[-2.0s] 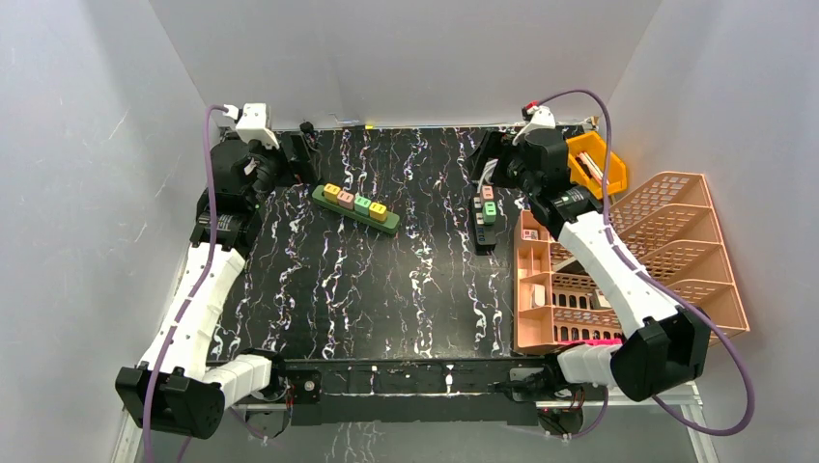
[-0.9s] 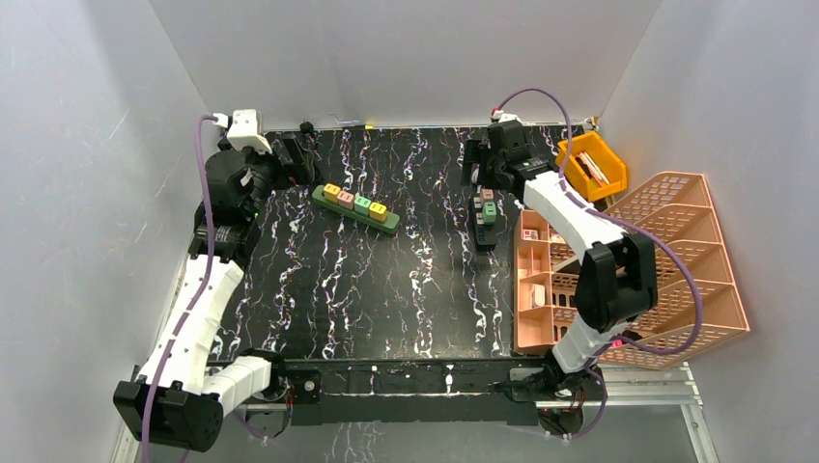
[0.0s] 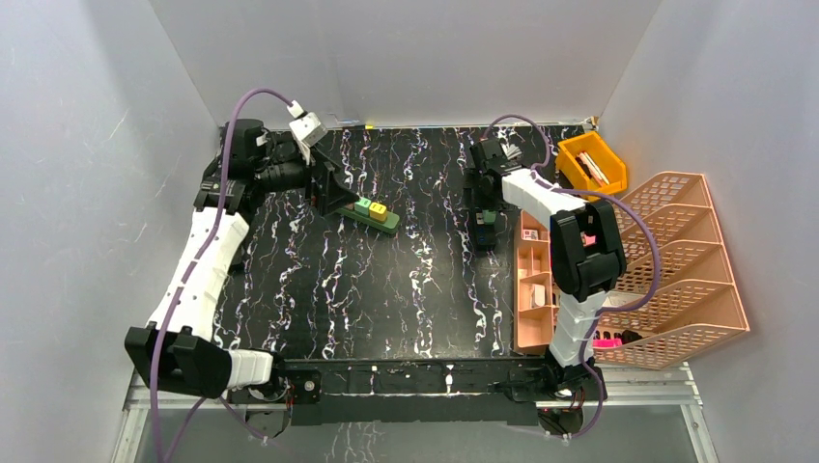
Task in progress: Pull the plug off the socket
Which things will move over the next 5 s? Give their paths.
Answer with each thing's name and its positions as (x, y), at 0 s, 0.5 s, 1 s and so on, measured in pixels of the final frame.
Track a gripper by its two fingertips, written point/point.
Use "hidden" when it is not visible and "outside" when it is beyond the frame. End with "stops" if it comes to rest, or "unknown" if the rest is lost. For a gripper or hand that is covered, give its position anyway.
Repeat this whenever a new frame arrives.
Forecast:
black power strip: (482, 221) (480, 221) (473, 222) (468, 219) (466, 219) (460, 221) (451, 219) (447, 210) (445, 208) stops
green plug: (489, 211) (486, 213) (480, 215) (476, 214) (475, 215) (471, 216) (462, 213) (459, 203) (459, 199) (457, 203) (453, 212)
pink plug: hidden hidden hidden hidden hidden (467, 197) (459, 194) (457, 182) (457, 180) hidden hidden
robot's left gripper: (340, 169)/(359, 195) (305, 142)/(341, 151) (329, 130)/(357, 155) (333, 114)/(367, 126) (293, 94)/(335, 100) (331, 115)/(364, 135) (366, 159)/(394, 168) (420, 198)/(444, 208) (438, 220)/(459, 227) (455, 220)/(460, 223) (448, 217)/(452, 221)
robot's right gripper: (472, 209)/(500, 210) (485, 214)/(493, 214) (476, 213)/(484, 214) (472, 211)/(481, 212) (470, 213)/(479, 214) (465, 214)/(473, 215) (455, 209)/(463, 210) (454, 200)/(462, 201) (454, 199)/(462, 200) (453, 181)/(461, 182) (452, 199)/(460, 198)

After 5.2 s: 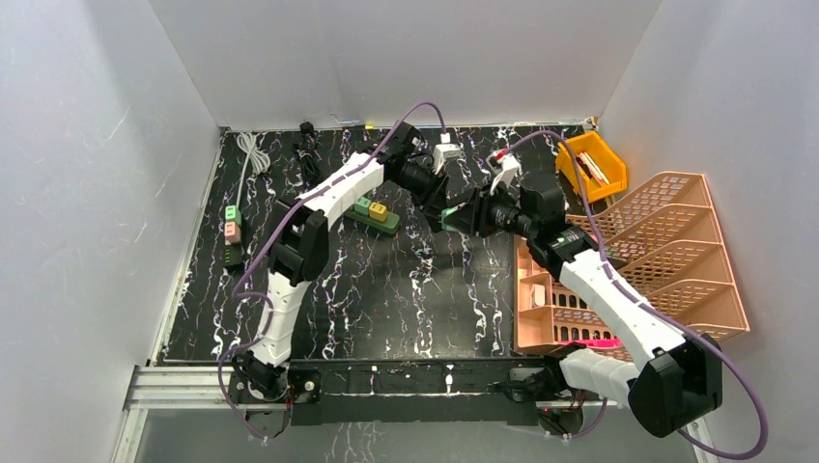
black power strip: (438, 205) (430, 195) (429, 179) (422, 180) (423, 180) (428, 182) (441, 175) (460, 163) (448, 156) (420, 149) (425, 153)
green plug: (452, 216) (423, 273) stops
pink plug: hidden (456, 187) (454, 169) (445, 169) (444, 168) (449, 170) (461, 164) (481, 154) (474, 166) (432, 199) (398, 232)
robot's left gripper: (447, 216)/(450, 220) (425, 203)/(430, 205) (421, 189)/(428, 191) (415, 192)/(421, 193) (416, 193)/(423, 194) (425, 198)/(432, 199) (429, 185)/(437, 187) (451, 169)/(461, 171) (418, 167)/(426, 167) (415, 161)/(439, 159) (360, 122)/(387, 118)
robot's right gripper: (446, 218)/(452, 216) (417, 273)/(422, 269) (412, 277)/(417, 274) (429, 220)/(450, 217) (450, 170)/(467, 180) (447, 168)/(460, 178) (457, 167)/(462, 172) (484, 153)/(489, 158) (447, 185)/(452, 187) (453, 196)/(459, 198) (393, 242)/(400, 240)

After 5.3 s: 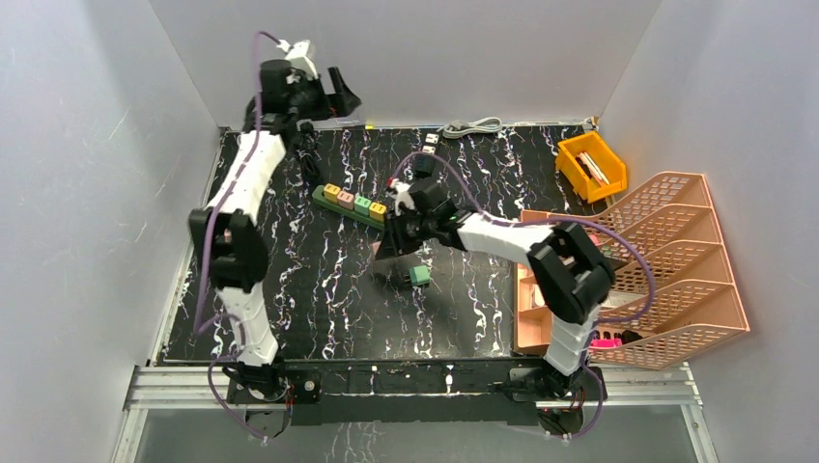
pink plug: (379, 251) (363, 271) (356, 280) stops
yellow plug: (377, 211) hidden hidden (377, 211) (380, 210) (388, 205) (391, 200) (386, 200) (383, 201) (383, 195) (388, 183)
robot's left gripper: (333, 106)/(362, 102) (307, 148)/(338, 142) (320, 145)/(346, 165) (327, 140)/(349, 164) (304, 143)/(335, 141) (315, 194)/(340, 175) (333, 210)/(347, 183) (346, 203)/(355, 175) (357, 206)/(367, 179) (359, 193)/(369, 171) (353, 188)/(368, 167)
robot's right gripper: (379, 255)/(385, 253) (351, 286)/(366, 280) (369, 223)/(390, 207) (384, 227)/(400, 210) (376, 218)/(383, 208) (383, 211)/(388, 207) (387, 206)/(392, 202) (382, 204)/(387, 201) (378, 206)/(383, 203) (380, 201)/(386, 198) (376, 199)/(382, 195)

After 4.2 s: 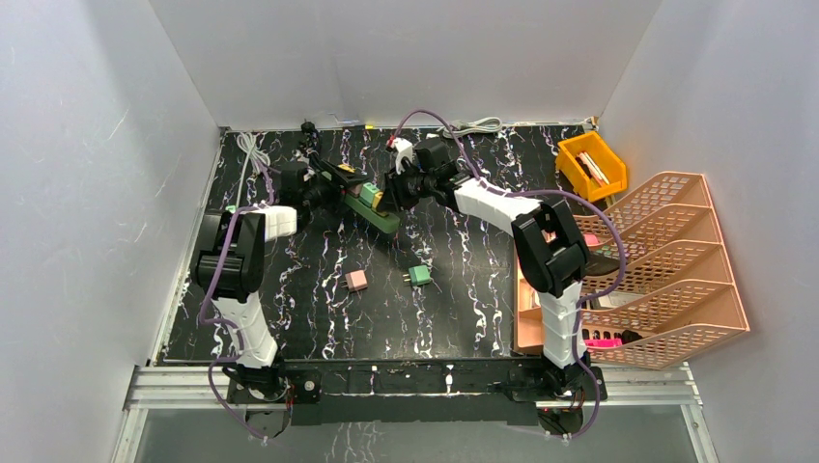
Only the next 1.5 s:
yellow plug: (381, 201) (385, 188) (391, 178) (395, 171)
robot's left gripper: (359, 200)/(366, 180) (359, 186)/(370, 165) (353, 189)/(368, 168) (326, 197)/(343, 176)
robot's right gripper: (377, 208)/(382, 204) (382, 194)/(388, 192) (376, 199)/(383, 195) (384, 177)/(389, 174)

